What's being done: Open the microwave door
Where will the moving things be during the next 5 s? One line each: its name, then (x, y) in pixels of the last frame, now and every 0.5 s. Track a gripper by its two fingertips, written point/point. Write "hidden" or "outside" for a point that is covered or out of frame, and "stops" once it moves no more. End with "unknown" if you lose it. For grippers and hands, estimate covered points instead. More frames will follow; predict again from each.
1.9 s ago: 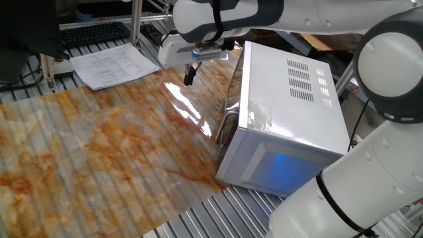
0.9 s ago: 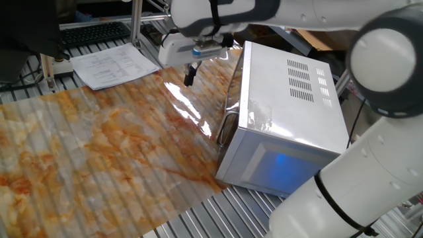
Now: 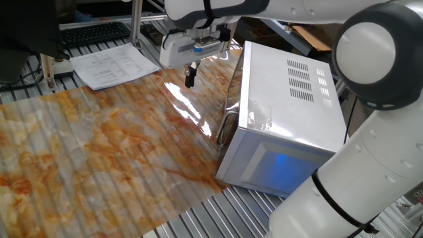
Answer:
gripper: (189, 86)/(189, 86) (190, 83)/(190, 83) (193, 84)/(193, 84) (193, 84)/(193, 84) (193, 84)/(193, 84) (193, 84)/(193, 84) (193, 84)/(193, 84) (194, 84)/(193, 84) (195, 90)/(195, 90) (198, 95)/(198, 95) (204, 103)/(204, 103)

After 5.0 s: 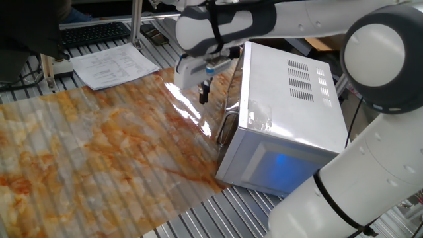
gripper: (204, 103)/(204, 103) (209, 109)/(209, 109) (214, 112)/(214, 112) (221, 113)/(221, 113) (221, 114)/(221, 114) (222, 114)/(222, 114) (222, 114)/(222, 114) (222, 114)/(222, 114) (231, 109)/(213, 121) stops

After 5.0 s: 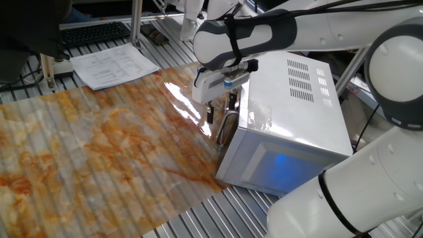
gripper: (230, 111)/(212, 122) (230, 113)/(211, 124) (230, 114)/(212, 125) (230, 115)/(211, 126) (230, 115)/(211, 127) (230, 116)/(211, 128) (230, 116)/(211, 128) (230, 116)/(211, 128) (227, 119)/(224, 121) stops

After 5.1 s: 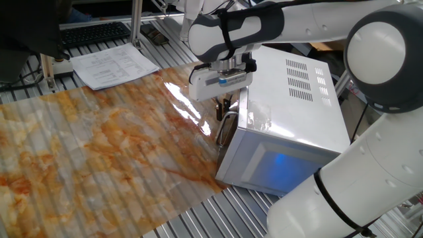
gripper: (224, 118)/(220, 120) (224, 118)/(220, 119) (224, 117)/(219, 119) (224, 117)/(219, 118) (223, 117)/(218, 118) (221, 116)/(217, 117) (219, 116)/(214, 117) (213, 117)/(208, 118) stops

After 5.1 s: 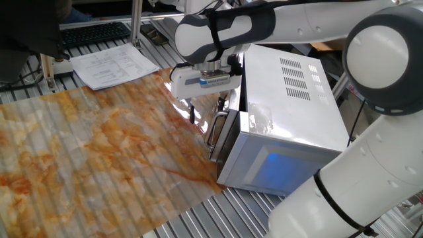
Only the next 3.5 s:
gripper: (214, 117)/(201, 120) (214, 106)/(188, 111) (212, 90)/(186, 95) (219, 81)/(194, 88) (226, 76)/(204, 85) stops

